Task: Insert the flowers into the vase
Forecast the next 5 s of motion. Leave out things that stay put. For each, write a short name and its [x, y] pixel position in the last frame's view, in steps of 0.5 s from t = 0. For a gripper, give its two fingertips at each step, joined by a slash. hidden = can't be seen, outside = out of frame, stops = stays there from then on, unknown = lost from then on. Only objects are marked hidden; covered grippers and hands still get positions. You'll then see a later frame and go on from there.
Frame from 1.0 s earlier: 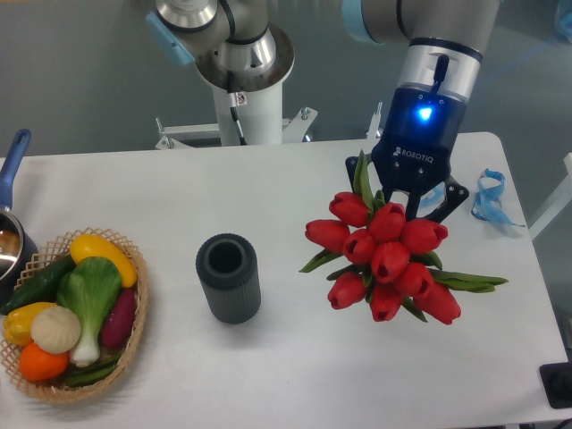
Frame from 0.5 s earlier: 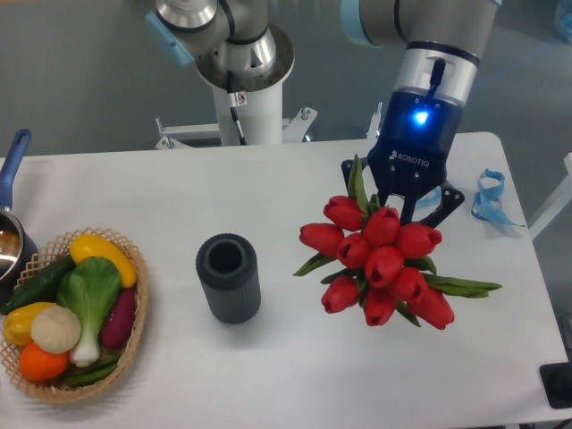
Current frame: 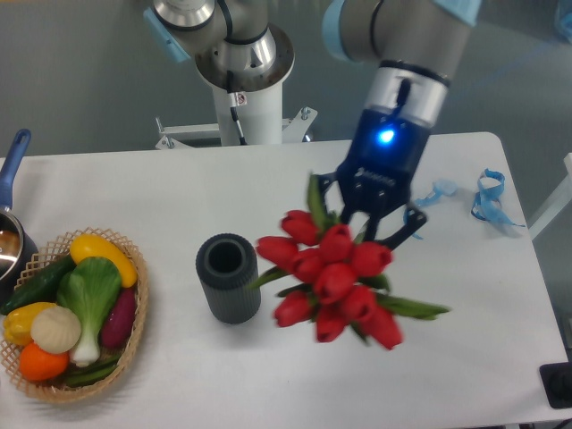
red tulip bouquet: [334, 275] [223, 246] [177, 206] [176, 199] [183, 202] [196, 213] [218, 234] [221, 245] [223, 251] [227, 255] [229, 256]
gripper: [355, 277]/[332, 268] [246, 278]/[229, 265] [180, 237]/[169, 221] [184, 229]/[172, 213] [194, 234]/[182, 219] [199, 246]/[185, 227] [223, 259]/[209, 242] [222, 266]/[209, 249] [223, 273]/[211, 256] [229, 273]/[215, 256] [251, 279]/[216, 237]

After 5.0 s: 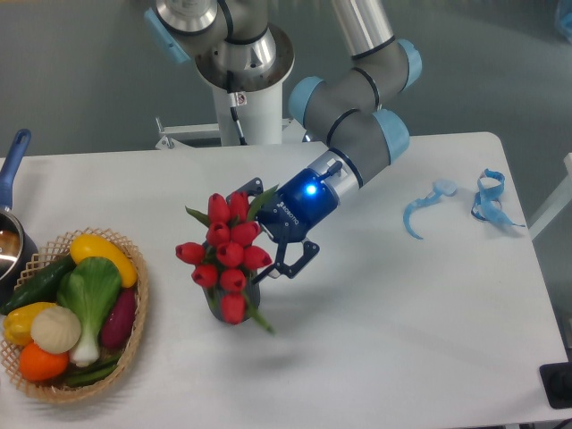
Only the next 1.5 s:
gripper: [251, 279]/[216, 237] [256, 279]/[218, 237] [285, 266]/[244, 231] [434, 193]/[376, 182]

